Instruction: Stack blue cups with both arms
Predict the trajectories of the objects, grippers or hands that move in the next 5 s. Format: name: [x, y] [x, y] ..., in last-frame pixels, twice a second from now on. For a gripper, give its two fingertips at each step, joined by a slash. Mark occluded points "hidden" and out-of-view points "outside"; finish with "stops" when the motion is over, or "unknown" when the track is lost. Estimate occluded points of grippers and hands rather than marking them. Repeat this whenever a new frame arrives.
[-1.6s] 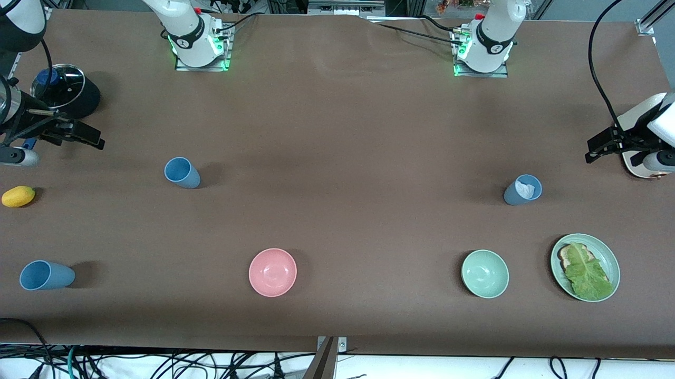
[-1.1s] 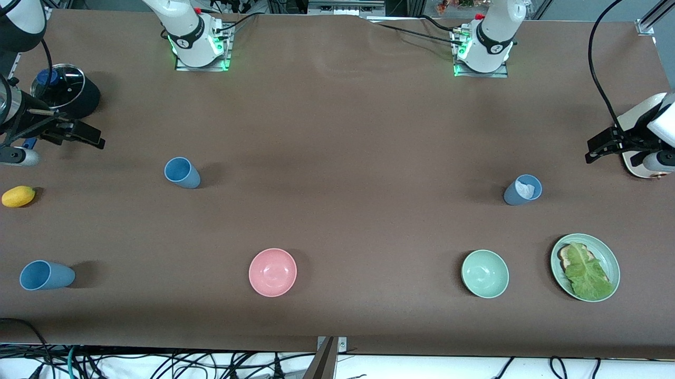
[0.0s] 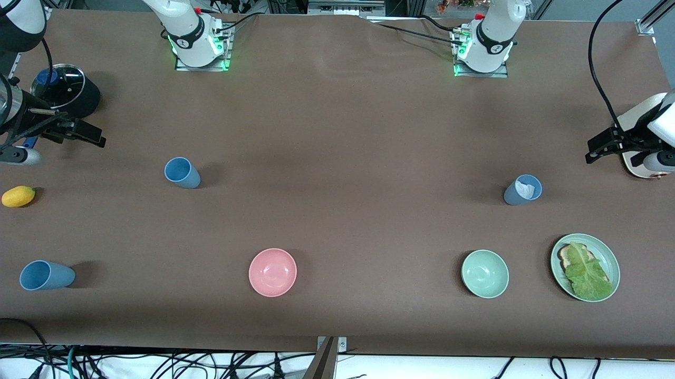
blue cup with white paper inside: [523, 189] [523, 189] [523, 189] [523, 189] [523, 189] [523, 189] [523, 189] [523, 189] [523, 189] [523, 189] [476, 187]
robot's left gripper: [589, 159]/[631, 162] [589, 159]/[631, 162] [589, 160]/[631, 162] [589, 160]/[631, 162] [589, 160]/[631, 162] [589, 160]/[631, 162] [576, 172]/[614, 174] [553, 182]/[585, 182] [534, 182]/[563, 182] [532, 182]/[550, 182] [524, 188]/[525, 188]

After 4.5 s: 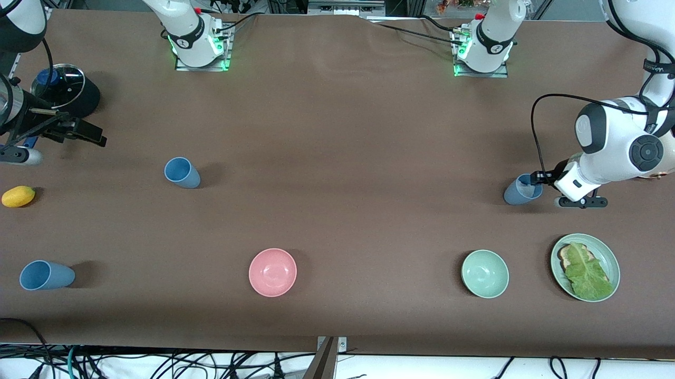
blue cup with white paper inside: [523, 189] [472, 187] [420, 184] [371, 182] [367, 195] stops
robot's left gripper: [532, 182]/[549, 182] [522, 189]/[522, 189] [448, 186]/[448, 186] [379, 174]/[379, 173] [372, 186]/[378, 183] [404, 198]/[431, 186] [479, 216]/[508, 205] [538, 219]/[568, 211] [549, 210]/[581, 207] [555, 198]/[590, 197] [568, 169]/[609, 169]
robot's right gripper: [65, 139]/[103, 143] [65, 139]/[103, 143] [65, 139]/[103, 143] [65, 139]/[103, 143] [65, 139]/[103, 143] [65, 139]/[103, 143] [85, 156]/[120, 160] [120, 182]/[152, 180] [150, 183]/[179, 180] [147, 178]/[175, 175] [159, 176]/[174, 174]

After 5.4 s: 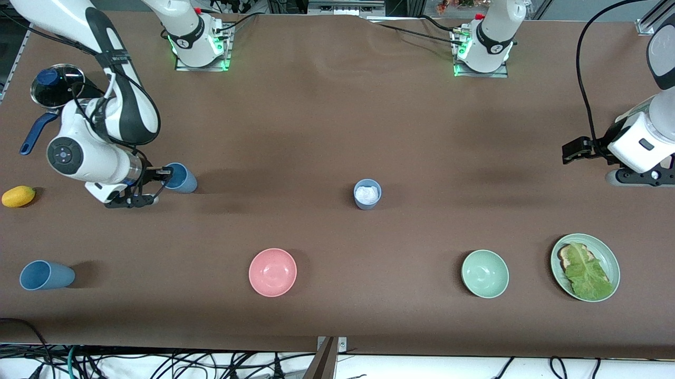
empty blue cup: [179, 178] [197, 185] [272, 188] [338, 178] [367, 176] [368, 180] [368, 183] stops
robot's left gripper: [566, 159]/[607, 160] [568, 159]/[610, 160] [574, 166]/[615, 166] [576, 166]/[618, 166] [577, 167]/[618, 167] [577, 168]/[618, 167] [576, 168]/[617, 167] [571, 169]/[612, 169] stops
robot's right gripper: [164, 178]/[166, 178] [182, 185]/[184, 185] [257, 186]/[258, 186] [323, 174]/[324, 175] [354, 168]/[355, 168] [356, 174]/[357, 174] [354, 176]/[356, 176] [352, 176]/[355, 176] [326, 175]/[351, 181] [222, 175]/[256, 181] [115, 153]/[152, 155]

